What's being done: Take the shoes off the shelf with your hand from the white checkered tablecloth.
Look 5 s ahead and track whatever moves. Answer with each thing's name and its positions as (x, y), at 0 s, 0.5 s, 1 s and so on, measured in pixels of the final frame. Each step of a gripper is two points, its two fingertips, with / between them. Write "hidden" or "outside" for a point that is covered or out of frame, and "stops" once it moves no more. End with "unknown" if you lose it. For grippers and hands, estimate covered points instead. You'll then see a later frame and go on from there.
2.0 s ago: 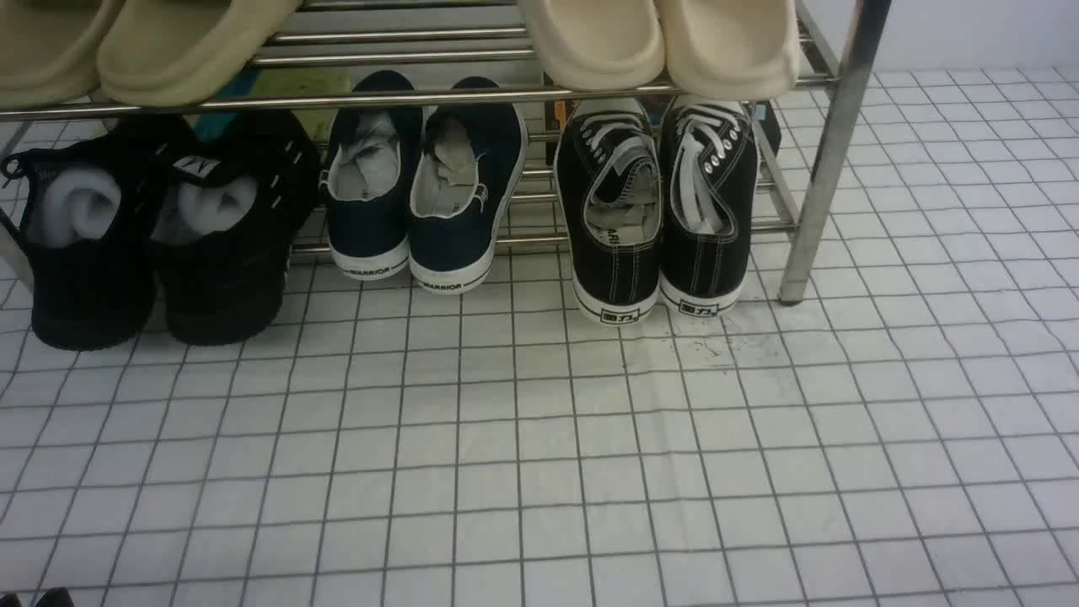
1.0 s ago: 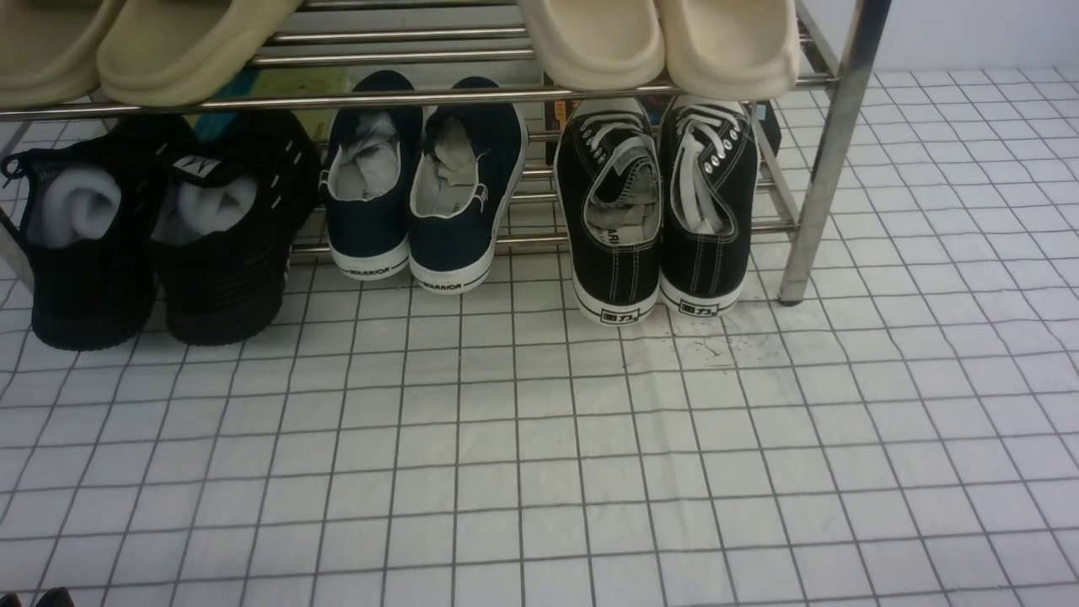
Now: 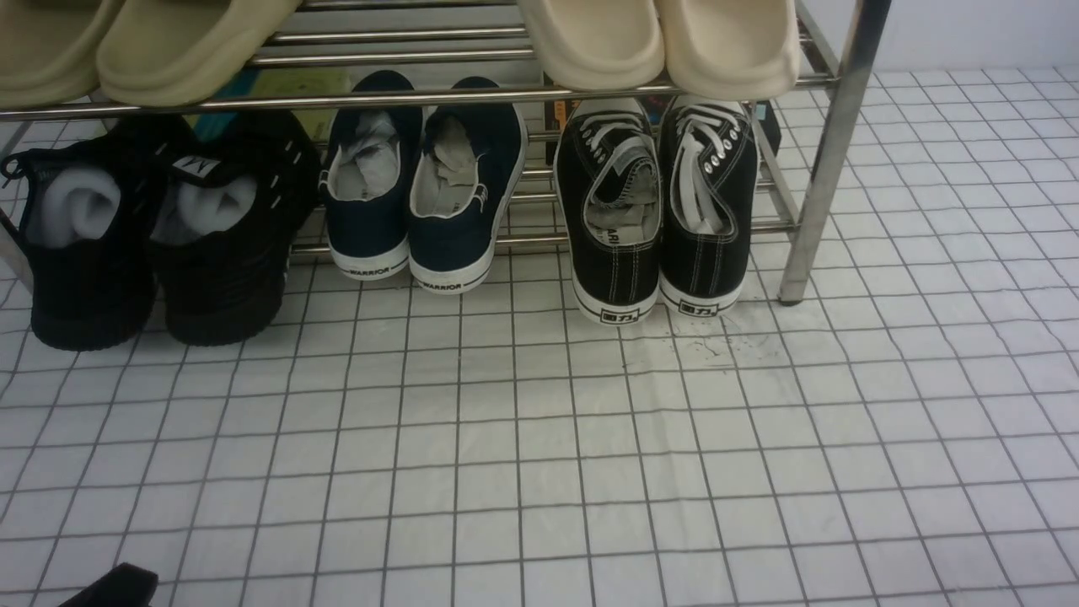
black sneaker with white sock: (96, 231) (96, 231) (96, 231) (96, 231) (96, 231) (96, 231) (100, 237) (86, 255) (44, 314) (39, 416) (56, 487)
robot's left gripper: outside/(143, 585) (22, 500)/(22, 500) outside outside outside (7, 292)/(45, 223) (58, 305)/(72, 272) (44, 292)/(45, 291) outside outside outside

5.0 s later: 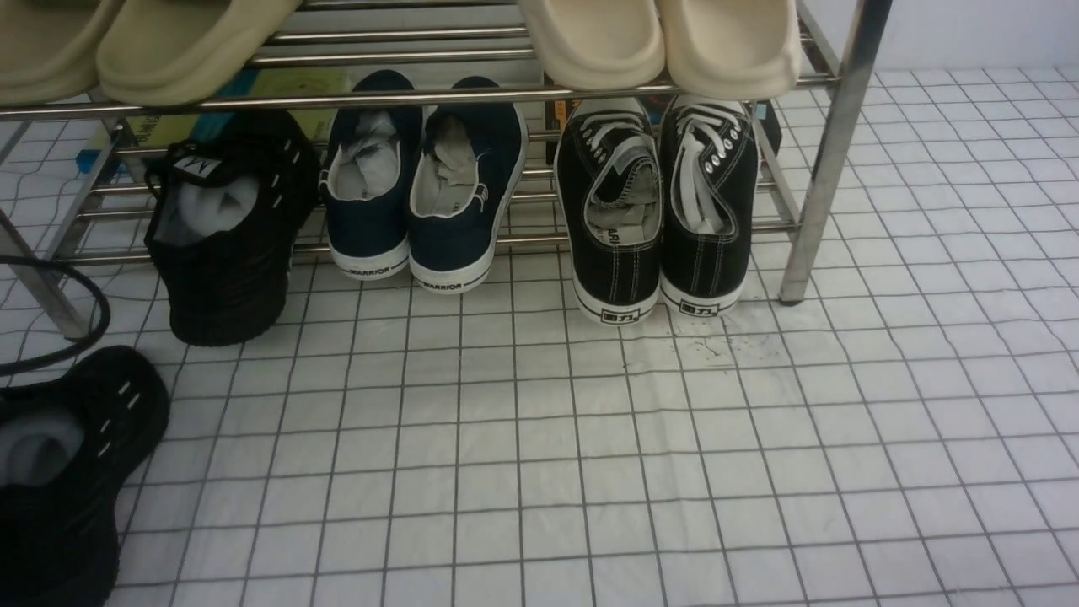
black sneaker with white sock: (233, 228) (233, 228) (234, 228) (239, 228) (239, 228) (241, 239) (227, 304) (207, 447) (214, 463) (221, 479) (221, 479)
robot's left gripper: outside outside (138, 292)/(142, 289) (138, 273)/(200, 225) (136, 254)/(194, 200) (196, 288)/(204, 281) (157, 338)/(160, 337) (135, 522)/(138, 520) (144, 509)/(150, 504) (98, 508)/(152, 475) outside

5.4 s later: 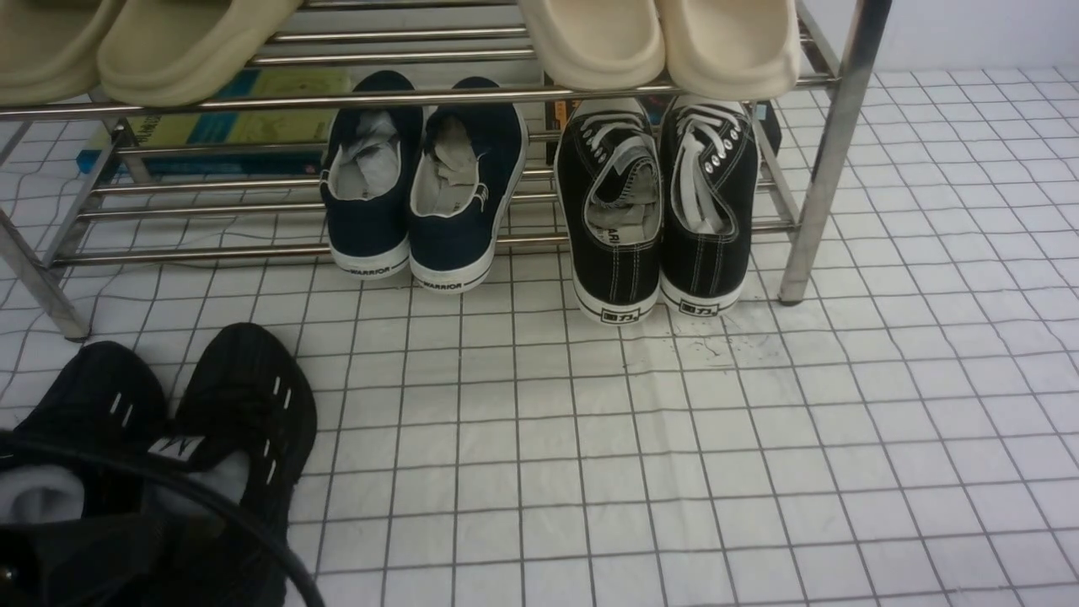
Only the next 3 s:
robot's left gripper: (148, 539)/(148, 539) (99, 504)/(102, 504) (33, 592)/(37, 592) outside outside stops

